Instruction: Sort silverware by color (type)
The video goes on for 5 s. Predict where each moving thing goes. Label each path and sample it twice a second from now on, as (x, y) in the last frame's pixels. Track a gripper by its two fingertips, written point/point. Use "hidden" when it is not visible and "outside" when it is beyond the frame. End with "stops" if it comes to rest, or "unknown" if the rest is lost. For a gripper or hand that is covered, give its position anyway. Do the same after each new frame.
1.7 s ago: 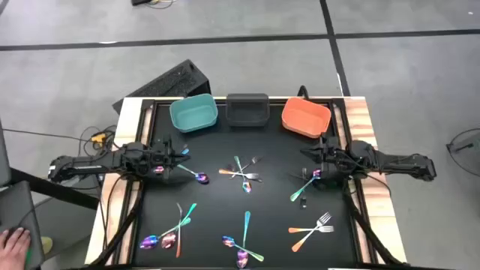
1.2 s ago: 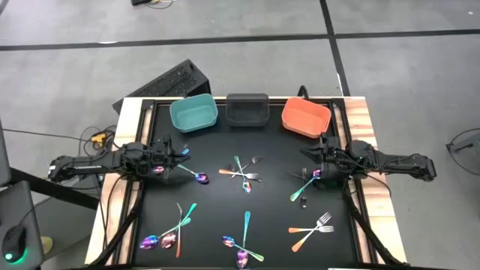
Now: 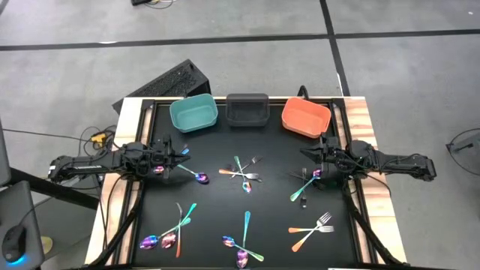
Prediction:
left gripper: (191, 156)/(191, 158) (187, 149)/(188, 151) (184, 141)/(185, 143) (180, 133)/(182, 136) (176, 126)/(178, 128) (173, 118)/(175, 120) (172, 116)/(175, 118) (171, 118)/(174, 121) (171, 119)/(173, 121) (173, 116)/(175, 118) (173, 115)/(175, 117)
right gripper: (300, 150)/(300, 152) (304, 140)/(304, 142) (309, 129)/(308, 132) (308, 136)/(308, 139) (303, 153)/(305, 158) (297, 170)/(303, 178) (297, 179)/(305, 186) (300, 181)/(310, 186) (305, 179)/(312, 183) (310, 175)/(314, 178) (312, 172)/(316, 174)

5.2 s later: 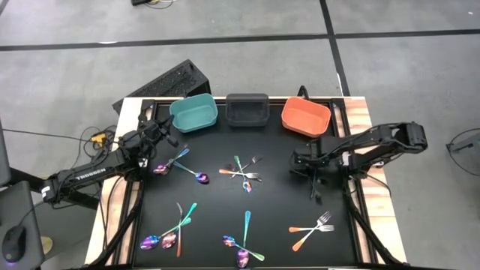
iridescent spoon with green handle: (314, 178) (301, 171) (301, 130) (301, 123) (302, 119) stops
left gripper: (173, 115)/(175, 117) (176, 116)/(179, 118) (178, 118)/(180, 120) (180, 121)/(184, 125) (181, 122)/(185, 128) (181, 121)/(185, 128) (186, 131)/(189, 137) (190, 138)/(191, 146) (203, 142)/(204, 151) (219, 147)/(220, 155) (232, 149)/(233, 158)
right gripper: (313, 172)/(317, 173) (299, 162)/(302, 164) (295, 126)/(299, 128) (295, 119)/(299, 122) (297, 115)/(297, 120) (296, 120)/(293, 129) (291, 152)/(293, 161) (297, 184)/(304, 191) (305, 202)/(313, 208) (306, 216)/(316, 222) (309, 224)/(318, 229)

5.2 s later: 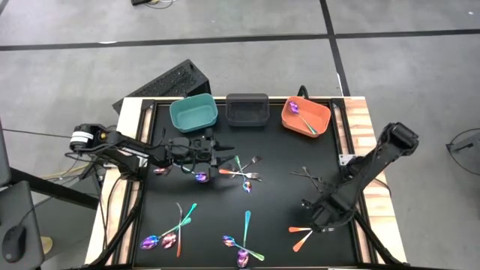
silver fork with orange handle: (311, 232) (311, 232) (311, 232) (311, 232) (311, 232) (307, 238) (286, 204) (256, 174) (244, 165) stops
left gripper: (235, 148)/(235, 157) (235, 150)/(235, 159) (233, 151)/(234, 160) (234, 152)/(234, 161) (234, 153)/(235, 161) (234, 153)/(235, 161) (236, 158)/(237, 167) (239, 163)/(238, 172) (243, 162)/(240, 171) (244, 159)/(242, 169) (243, 156)/(242, 167)
right gripper: (310, 224)/(319, 229) (310, 215)/(322, 224) (317, 221)/(328, 228) (317, 222)/(327, 229) (317, 224)/(326, 230) (314, 228)/(319, 231) (300, 193)/(302, 196) (274, 163)/(275, 166) (261, 153)/(261, 156) stops

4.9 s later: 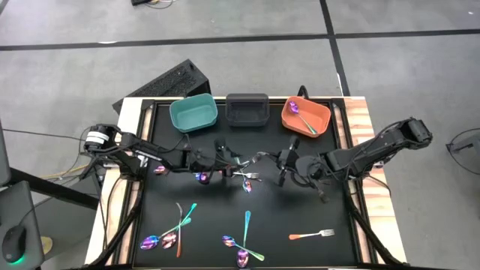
silver fork with orange handle: (245, 165) (243, 164) (241, 152) (246, 138) (247, 138) (245, 137) (237, 131) (246, 122) (253, 117) (252, 115) (249, 114)
left gripper: (243, 155)/(241, 167) (245, 160)/(243, 167) (239, 152)/(239, 156) (239, 143)/(239, 147) (240, 143)/(240, 147) (239, 140)/(240, 145) (234, 139)/(236, 145) (238, 144)/(238, 150) (229, 141)/(227, 144) (217, 149)/(214, 154) (206, 162)/(201, 169)
right gripper: (261, 152)/(261, 155) (259, 151)/(259, 154) (257, 142)/(257, 146) (271, 137)/(264, 143) (251, 133)/(246, 140) (240, 133)/(237, 137) (232, 124)/(232, 128) (243, 120)/(245, 123) (250, 115)/(252, 119) (249, 113)/(251, 119) (247, 112)/(248, 120)

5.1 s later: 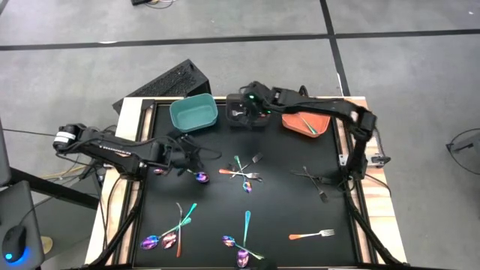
silver fork with orange handle: (239, 174) (239, 174) (239, 174) (239, 174) (239, 174) (236, 171) (232, 167) (227, 161) stops
small iridescent spoon: (243, 175) (243, 175) (243, 175) (243, 175) (243, 175) (244, 173) (245, 171) (248, 170) (257, 186) (262, 190) (265, 191)
black fork: (247, 166) (247, 166) (247, 166) (247, 166) (247, 166) (247, 167) (245, 167) (242, 166) (238, 163) stops
left gripper: (203, 164)/(198, 172) (212, 185)/(208, 190) (233, 175)/(232, 184) (238, 173)/(236, 182) (242, 172)/(241, 180) (242, 170)/(239, 178) (241, 170)/(238, 176) (241, 171)/(238, 176) (247, 171)/(245, 174) (249, 170)/(248, 174) (250, 170)/(249, 173)
right gripper: (247, 112)/(247, 120) (241, 152)/(242, 160) (249, 165)/(249, 174) (249, 168)/(250, 177) (250, 170)/(251, 179) (248, 169)/(250, 176) (247, 166)/(249, 171) (246, 162)/(248, 167) (247, 156)/(246, 160) (248, 159)/(248, 163) (250, 164)/(250, 169)

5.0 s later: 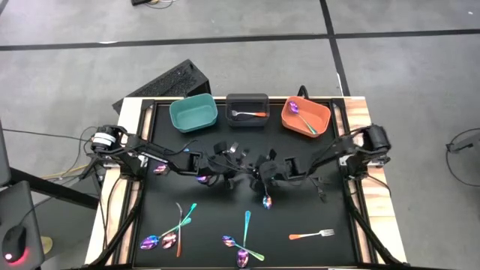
black fork: (239, 172) (238, 172) (236, 172) (234, 168) (232, 157) (233, 151) (235, 151) (235, 151) (226, 145) (208, 130) (190, 115)
left gripper: (250, 170)/(249, 173) (247, 171)/(247, 174) (237, 173)/(235, 176) (229, 165)/(228, 169) (231, 153)/(230, 157) (235, 147)/(234, 150) (239, 147)/(239, 151) (240, 148)/(239, 152) (232, 141)/(231, 146) (215, 122)/(213, 130) (198, 103)/(196, 113)
right gripper: (250, 164)/(250, 169) (250, 172)/(252, 177) (249, 168)/(250, 173) (245, 155)/(244, 159) (246, 154)/(244, 158) (247, 154)/(246, 157) (249, 154)/(247, 158) (248, 153)/(246, 157) stops

